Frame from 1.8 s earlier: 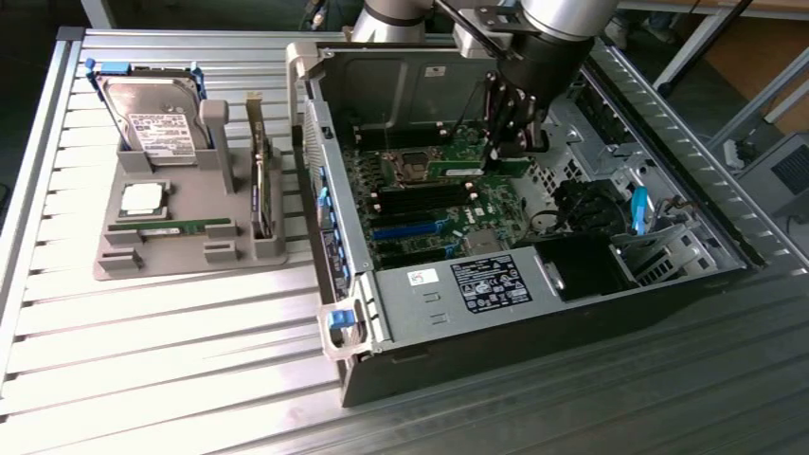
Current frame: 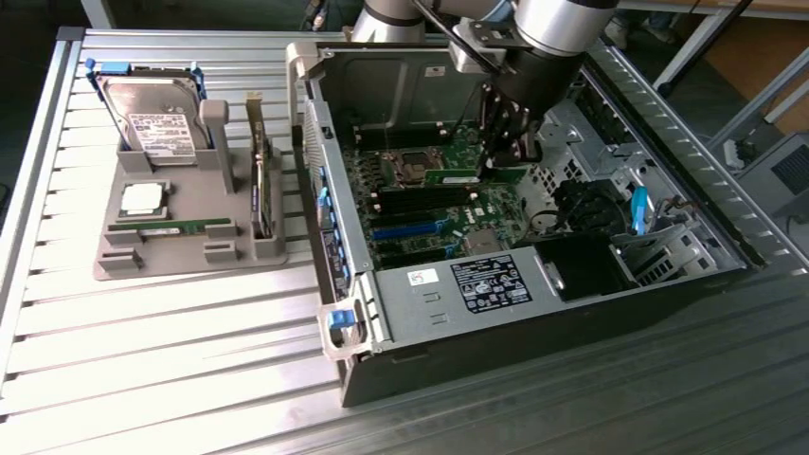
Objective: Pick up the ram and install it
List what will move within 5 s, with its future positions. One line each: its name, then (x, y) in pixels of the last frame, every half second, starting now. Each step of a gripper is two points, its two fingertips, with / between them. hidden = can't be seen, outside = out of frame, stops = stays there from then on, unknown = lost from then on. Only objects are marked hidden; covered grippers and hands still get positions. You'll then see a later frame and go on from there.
green RAM stick: (475, 176) (475, 177) (474, 179) (473, 179) (472, 181) (471, 183) (470, 184) (469, 186) (468, 188) (464, 188) (455, 186)
gripper: (485, 174)/(485, 174) (484, 175)/(484, 176) (484, 176)/(484, 177) (483, 177)/(483, 178) (482, 179)/(482, 179) (482, 180)/(482, 181) (481, 182)/(481, 182) (481, 182)/(481, 183) (479, 185)/(480, 185) (475, 184)/(475, 185) (464, 182)/(465, 182)

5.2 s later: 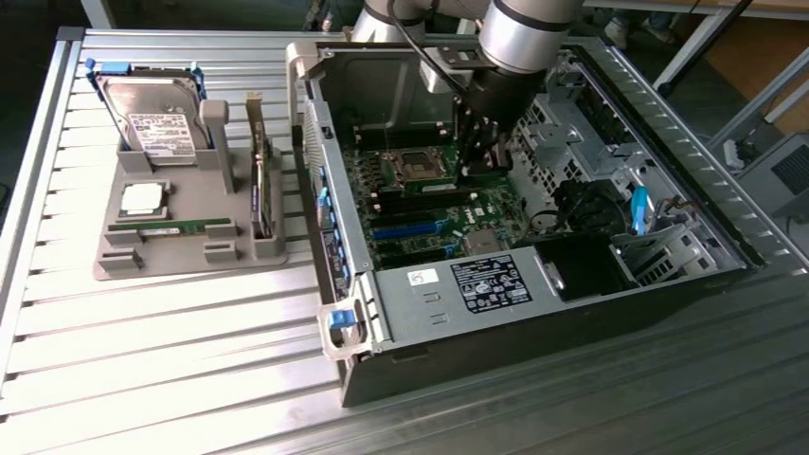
green RAM stick: (451, 185) (443, 186) (436, 188) (434, 189) (431, 191) (429, 192) stops
gripper: (461, 181)/(461, 182) (450, 182)/(450, 182) (447, 186)/(448, 187) (443, 188)/(443, 188) (440, 190)/(440, 190) (437, 191)/(437, 192) (438, 192)/(438, 192) (439, 193)/(439, 194) (439, 194)/(439, 195) (439, 190)/(441, 194) (441, 186)/(441, 186)

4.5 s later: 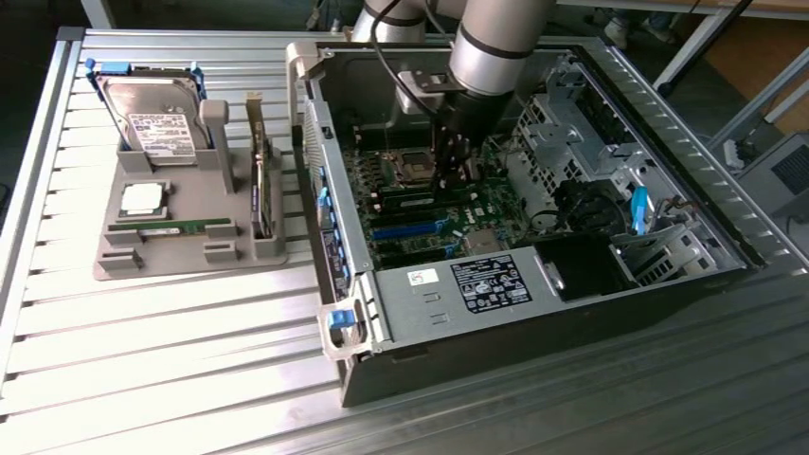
gripper: (439, 190)/(441, 194) (441, 186)/(441, 186) (441, 186)/(441, 186) (442, 187)/(442, 187) (443, 187)/(443, 187) (459, 185)/(459, 185) (469, 184)/(469, 184) (478, 183)/(478, 183) stops

